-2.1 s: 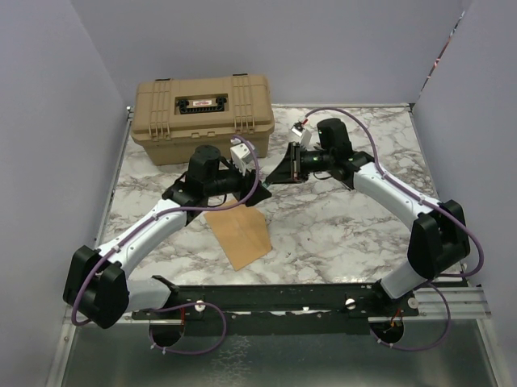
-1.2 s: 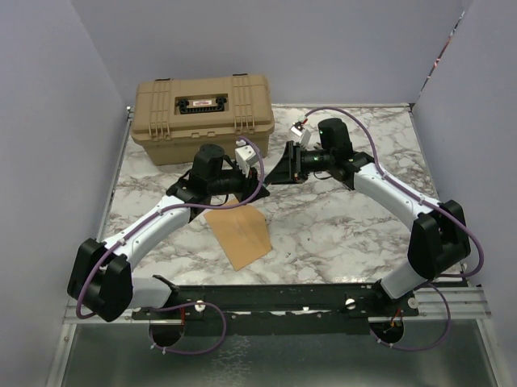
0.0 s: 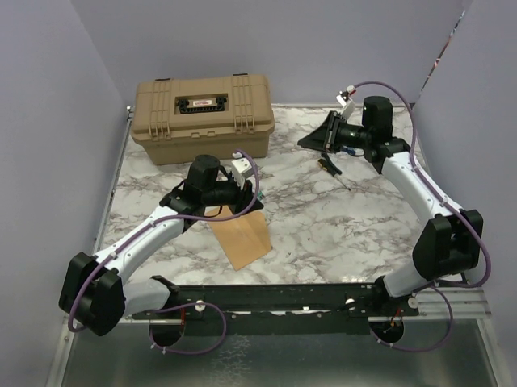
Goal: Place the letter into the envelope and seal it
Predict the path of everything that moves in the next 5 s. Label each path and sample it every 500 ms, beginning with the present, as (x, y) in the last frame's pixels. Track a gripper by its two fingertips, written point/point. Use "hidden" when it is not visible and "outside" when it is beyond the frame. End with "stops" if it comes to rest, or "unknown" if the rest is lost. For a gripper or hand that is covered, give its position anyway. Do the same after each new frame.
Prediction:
green and white glue stick: (259, 199) (259, 175) (258, 165) (258, 160) (260, 139) (265, 132) (270, 138) (271, 143) (272, 149) (270, 156) (261, 137)
robot's left gripper: (262, 203)/(264, 205) (264, 181)/(266, 183) (263, 172)/(266, 173) (263, 166)/(266, 167) (266, 139)/(268, 139) (275, 139)/(277, 139) (280, 143)/(281, 144) (280, 146)/(281, 147) (275, 150)/(282, 155) (278, 161)/(279, 161) (267, 137)/(268, 137)
robot's right gripper: (301, 144)/(302, 144) (333, 191)/(336, 191) (334, 196)/(338, 196) (328, 192)/(343, 194) (288, 156)/(302, 155) (277, 122)/(287, 122) (270, 133)/(274, 132) (271, 129)/(271, 129) (270, 140)/(270, 139) (269, 146)/(269, 145) (269, 142)/(281, 134)

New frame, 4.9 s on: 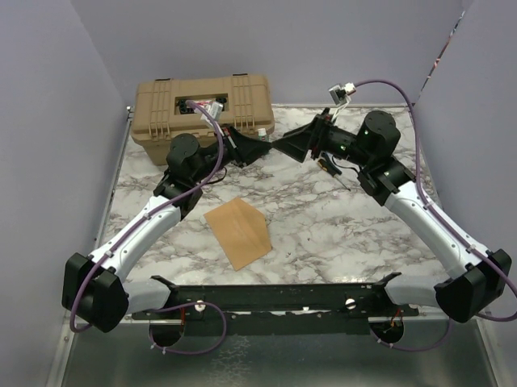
green and white glue stick: (263, 139) (256, 127) (251, 122) (248, 118) (241, 110) (240, 109) (239, 110) (240, 111) (242, 113) (244, 116) (246, 119)
robot's left gripper: (270, 143)/(271, 143) (263, 127)/(264, 127) (260, 122)/(261, 122) (259, 117)/(259, 118) (249, 104)/(249, 106) (248, 105)/(248, 105) (247, 106)/(247, 107) (247, 108)/(248, 108) (245, 114)/(245, 115) (252, 123)/(252, 124) (252, 117)/(252, 119)
robot's right gripper: (272, 142)/(282, 136) (258, 143)/(267, 139) (258, 134)/(258, 134) (272, 124)/(272, 125) (262, 120)/(263, 116) (240, 130)/(247, 119) (239, 136)/(246, 121) (239, 134)/(243, 124) (240, 134)/(240, 133) (257, 131)/(256, 132) (263, 127)/(259, 126)

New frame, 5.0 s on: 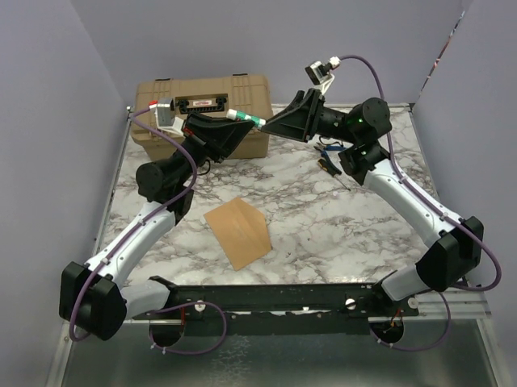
green and white glue stick: (246, 119) (244, 115) (242, 113) (242, 113) (242, 113) (242, 112) (239, 110) (235, 105) (242, 108) stops
robot's left gripper: (252, 118)/(252, 119) (250, 114)/(250, 115) (248, 112)/(248, 113) (249, 112)/(248, 113) (248, 111)/(247, 113) (244, 104)/(243, 107) (245, 105)/(245, 106) (243, 100)/(243, 101) (250, 102)/(250, 103) (248, 105)/(248, 106) (250, 107)/(250, 107)
robot's right gripper: (262, 127)/(259, 126) (263, 131)/(268, 110) (249, 136)/(257, 111) (250, 126)/(254, 113) (251, 120)/(251, 119) (251, 122)/(252, 120) (249, 117)/(249, 116) (245, 111)/(246, 110) (254, 111)/(253, 113) (266, 126)/(280, 103) (250, 126)/(258, 107)

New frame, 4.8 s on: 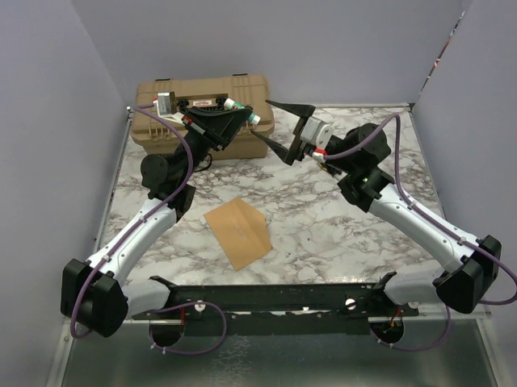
green and white glue stick: (242, 111) (241, 112) (241, 113) (237, 112) (232, 110) (231, 110) (231, 109) (230, 109) (229, 109) (228, 108) (229, 104)
robot's left gripper: (250, 107)/(250, 107) (251, 108)/(251, 108) (245, 108)/(246, 109) (248, 109)/(249, 111) (240, 105)/(239, 106) (242, 106)/(242, 106) (242, 104)/(242, 104) (238, 105)/(238, 106) (240, 104)/(241, 106) (235, 102)/(235, 102) (238, 99)/(237, 99)
robot's right gripper: (252, 129)/(265, 102) (249, 123)/(252, 116) (250, 119)/(251, 116) (254, 120)/(254, 120) (257, 130)/(275, 100) (241, 128)/(248, 110) (244, 116)/(244, 116) (244, 115)/(244, 114) (251, 111)/(250, 113) (259, 130)/(275, 95) (238, 123)/(249, 98)

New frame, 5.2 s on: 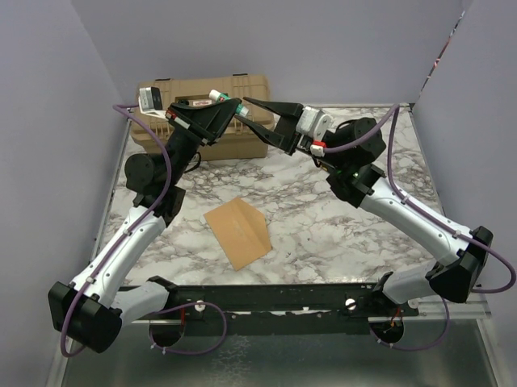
green and white glue stick: (229, 103) (235, 106) (242, 109) (247, 112) (248, 109) (246, 107) (244, 106) (243, 107) (243, 107) (242, 107) (245, 100)
robot's right gripper: (237, 113)/(243, 98) (236, 108)/(238, 103) (245, 112)/(248, 107) (251, 116)/(254, 111) (254, 115)/(257, 110) (238, 122)/(253, 96) (232, 122)/(249, 90) (235, 117)/(245, 97) (236, 110)/(241, 99) (235, 110)/(241, 97) (237, 103)/(240, 96)

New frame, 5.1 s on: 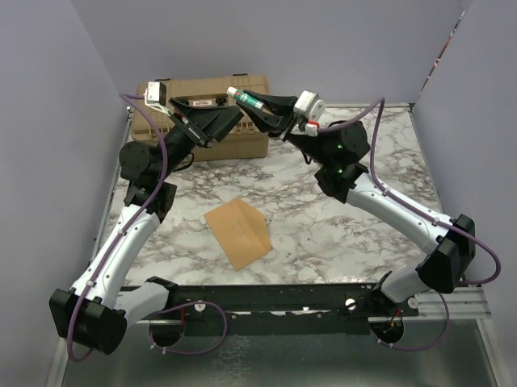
green and white glue stick: (246, 98) (260, 116) hidden hidden hidden hidden hidden hidden hidden hidden hidden
robot's left gripper: (241, 111)/(237, 106) (226, 163)/(240, 162) (218, 202)/(221, 201) (220, 214)/(220, 214) (221, 230)/(221, 230) (222, 229)/(222, 229) (222, 219)/(225, 216) (223, 222)/(224, 222) stops
robot's right gripper: (240, 97)/(244, 91) (255, 117)/(259, 114) (244, 218)/(248, 216) (233, 226)/(237, 224) (233, 220)/(237, 219) (235, 223)/(239, 221) (234, 224)/(238, 222) (235, 226)/(239, 224) (235, 238)/(239, 236) (237, 240)/(240, 238) (233, 226)/(237, 224)

